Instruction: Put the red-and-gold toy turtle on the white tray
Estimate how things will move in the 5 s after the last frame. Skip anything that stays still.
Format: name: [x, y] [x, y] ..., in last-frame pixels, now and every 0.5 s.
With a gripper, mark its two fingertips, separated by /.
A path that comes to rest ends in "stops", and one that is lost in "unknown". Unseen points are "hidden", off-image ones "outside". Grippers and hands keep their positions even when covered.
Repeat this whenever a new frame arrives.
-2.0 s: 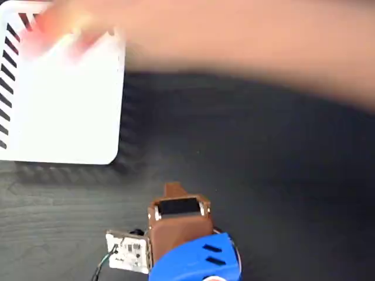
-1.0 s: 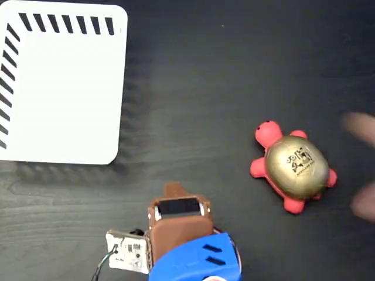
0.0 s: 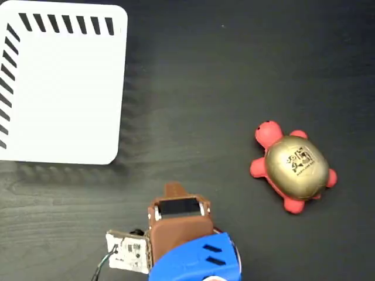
brown robot gripper: [168, 184]/[178, 183] [168, 184]/[178, 183] [168, 184]/[178, 183] [169, 183]/[178, 182] [178, 171]/[187, 171] [268, 156]/[280, 160] [303, 152]/[318, 160] [309, 154]/[329, 165] [298, 156]/[329, 174] [275, 160]/[314, 172] [268, 168]/[316, 164]

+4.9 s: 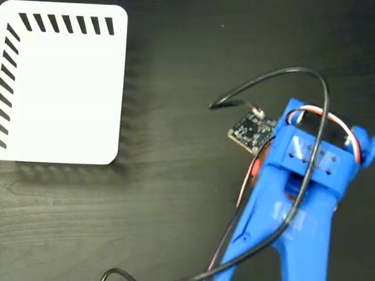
red-and-gold toy turtle: [294, 166] [294, 166] [294, 166] [293, 167] [291, 169] [286, 144] [219, 97] [90, 62] [43, 56] [34, 57] [42, 68]
brown robot gripper: [268, 166]/[316, 165] [267, 175]/[317, 160] [271, 180]/[319, 159] [272, 181]/[315, 157] [272, 184]/[311, 156] [270, 162]/[307, 130] [209, 119]/[238, 79] [89, 85]/[101, 39] [44, 79]/[47, 32] [36, 80]/[37, 33] [43, 91]/[41, 41]

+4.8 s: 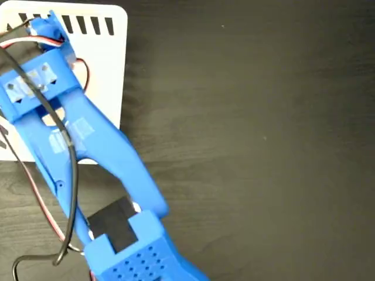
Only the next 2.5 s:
red-and-gold toy turtle: [36, 66] [49, 72] [62, 78] stops
brown robot gripper: [39, 87]/[37, 40] [49, 97]/[47, 42] [60, 106]/[57, 44] [90, 109]/[93, 64] [124, 111]/[132, 87] [156, 113]/[169, 108]

